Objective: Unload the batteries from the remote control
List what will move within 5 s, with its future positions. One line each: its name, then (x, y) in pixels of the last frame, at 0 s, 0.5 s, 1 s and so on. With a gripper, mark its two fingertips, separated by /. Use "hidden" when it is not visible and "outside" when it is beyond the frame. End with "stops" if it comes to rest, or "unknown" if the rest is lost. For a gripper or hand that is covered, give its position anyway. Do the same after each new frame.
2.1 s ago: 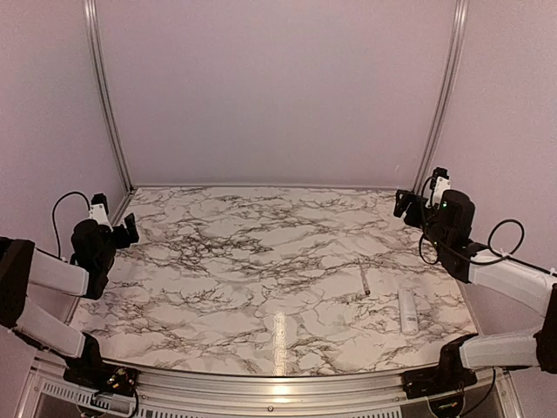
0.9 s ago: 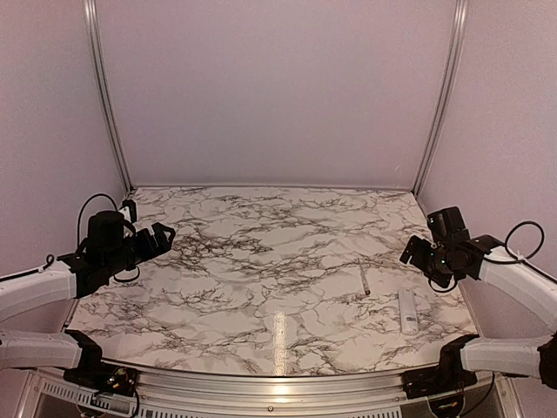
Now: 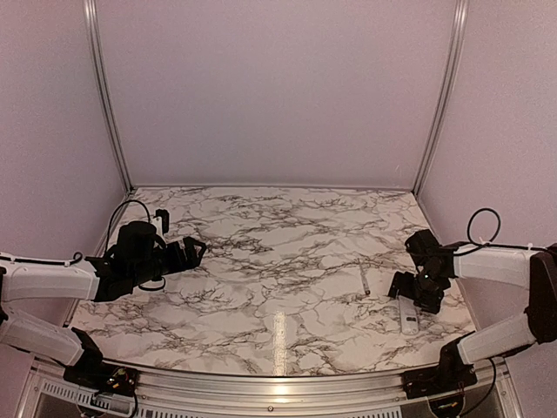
white remote control: (408, 311) (408, 311) (406, 310) (402, 309) (394, 308) (380, 294) (355, 277) (315, 262) (280, 258) (260, 262) (252, 261)
white battery cover: (406, 300) (407, 300) (406, 300) (401, 299) (395, 298) (382, 284) (358, 267) (320, 252) (285, 248) (264, 253) (258, 253)
robot's left gripper: (178, 253)/(205, 246) (177, 253)/(204, 246) (177, 252)/(204, 245) (176, 251)/(204, 244) (178, 249)/(204, 242) (183, 247)/(208, 241) (211, 258)/(232, 256) (228, 263)/(248, 264) (238, 268)/(258, 270) (243, 268)/(261, 271) (246, 267)/(258, 269)
robot's right gripper: (392, 296)/(422, 308) (397, 298)/(416, 304) (398, 298)/(413, 303) (395, 297)/(409, 302) (386, 294)/(400, 301) (380, 276)/(392, 285) (347, 257)/(358, 268) (310, 245)/(320, 256) (276, 242)/(285, 256) (260, 245)/(268, 259) (254, 245)/(262, 258)

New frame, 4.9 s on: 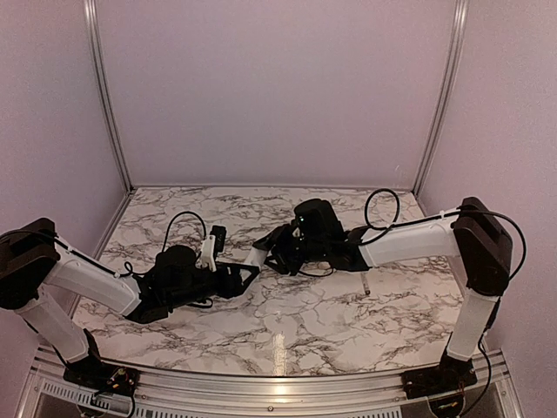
white remote control: (253, 262) (250, 259) (249, 258) (245, 253) (249, 256) (261, 265) (273, 278) (281, 290) stops
white battery cover: (259, 253) (256, 249) (257, 248) (256, 239) (264, 240) (276, 252) (288, 266) (294, 281) stops
robot's left gripper: (245, 269)/(258, 270) (248, 268)/(256, 269) (246, 267)/(252, 267) (244, 259)/(249, 260) (248, 264)/(252, 266) (260, 272)/(264, 273) (267, 280)/(270, 280) (276, 293)/(278, 291) (275, 296)/(278, 293) stops
robot's right gripper: (255, 245)/(263, 259) (252, 242)/(260, 256) (252, 240)/(261, 255) (254, 230)/(277, 246) (285, 252)/(310, 246) (301, 266)/(323, 255) (304, 255)/(324, 247) (302, 261)/(324, 258) (296, 268)/(318, 266) (287, 274)/(309, 272) (284, 277)/(306, 274)

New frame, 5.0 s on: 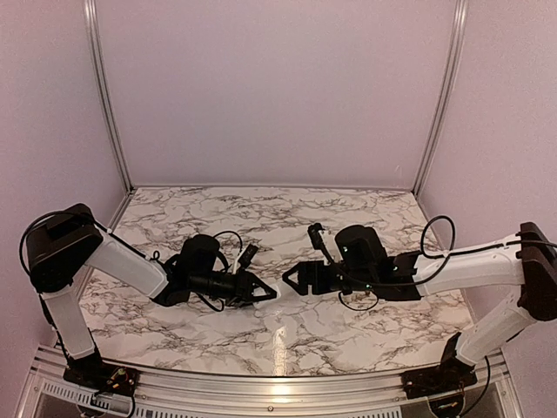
white battery cover: (294, 283) (294, 283) (294, 282) (294, 282) (294, 282) (294, 282) (293, 282) (293, 282) (297, 279) (318, 300) (349, 340)
robot's right gripper: (283, 277)/(306, 275) (280, 278)/(303, 275) (280, 278)/(303, 276) (277, 279)/(299, 277) (278, 278)/(299, 277) (278, 278)/(299, 277) (282, 278)/(298, 277) (288, 274)/(299, 274) (290, 274)/(294, 274) (289, 278)/(289, 278) (291, 276)/(318, 271)

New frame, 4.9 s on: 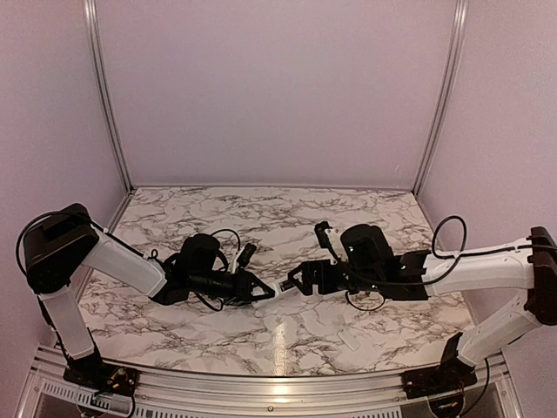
robot's left gripper: (270, 296)/(273, 294) (275, 292)/(278, 291) (279, 292)/(281, 291) (278, 294)/(280, 293) (275, 293)/(282, 288) (261, 287)/(276, 278) (227, 261)/(249, 255) (219, 259)/(243, 253) (218, 259)/(242, 254) (212, 254)/(239, 252) (206, 251)/(233, 250)
robot's right gripper: (289, 276)/(317, 272) (307, 283)/(324, 279) (303, 283)/(309, 281) (305, 286)/(309, 284) (306, 287)/(307, 287) (308, 290)/(310, 290) (303, 289)/(306, 290) (303, 290)/(311, 292) (302, 283)/(319, 284) (328, 275)/(354, 273) (352, 289)/(373, 287)

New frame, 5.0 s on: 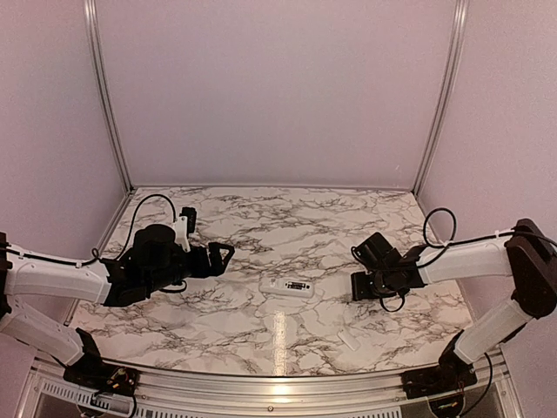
thin clear-handled screwdriver: hidden hidden hidden hidden (281, 275) (276, 275) (272, 281) (273, 286) (276, 284) (273, 281) (266, 276)
robot's left gripper: (205, 251)/(233, 249) (206, 251)/(233, 250) (215, 250)/(238, 250) (239, 259)/(253, 260) (249, 269)/(257, 269) (253, 275)/(260, 273) (256, 276)/(261, 275) (259, 278)/(262, 276) (263, 276)/(263, 276) (259, 274)/(259, 273) (247, 264)/(247, 264)
robot's right gripper: (354, 289)/(374, 287) (363, 286)/(367, 286) (347, 284)/(351, 283) (311, 293)/(314, 290) (294, 291)/(297, 287) (290, 292)/(293, 289) (285, 297)/(288, 294) (282, 300)/(285, 296) (282, 298)/(285, 294) (272, 294)/(302, 271) (277, 272)/(297, 263)

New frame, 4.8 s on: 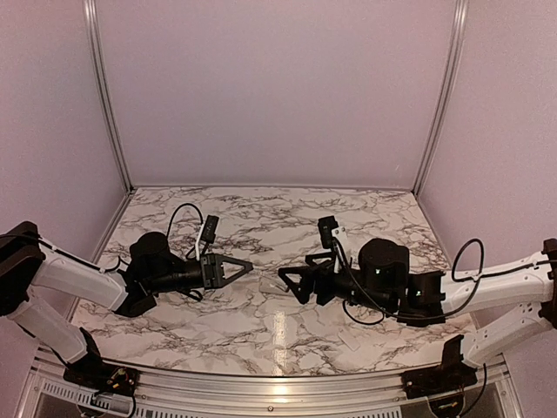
thin clear-handled screwdriver: (269, 278) (263, 273) (257, 268) (251, 266) (249, 266) (249, 266) (249, 265) (251, 263) (253, 261) (254, 259) (258, 251)
robot's left gripper: (251, 266)/(252, 266) (243, 261)/(243, 261) (235, 257)/(235, 258) (227, 254)/(226, 254) (226, 254)/(226, 254) (226, 255)/(226, 255) (226, 254)/(226, 254) (227, 253)/(227, 254) (229, 251)/(229, 251) (231, 250)/(230, 250) (230, 256)/(235, 258)
robot's right gripper: (279, 272)/(305, 260) (275, 267)/(292, 259) (275, 265)/(287, 258) (263, 273)/(268, 269) (240, 285)/(243, 287) (241, 275)/(243, 275) (242, 263)/(243, 263) (242, 262)/(243, 262) (243, 258)/(244, 258) (244, 256)/(244, 256) (263, 252)/(264, 252)

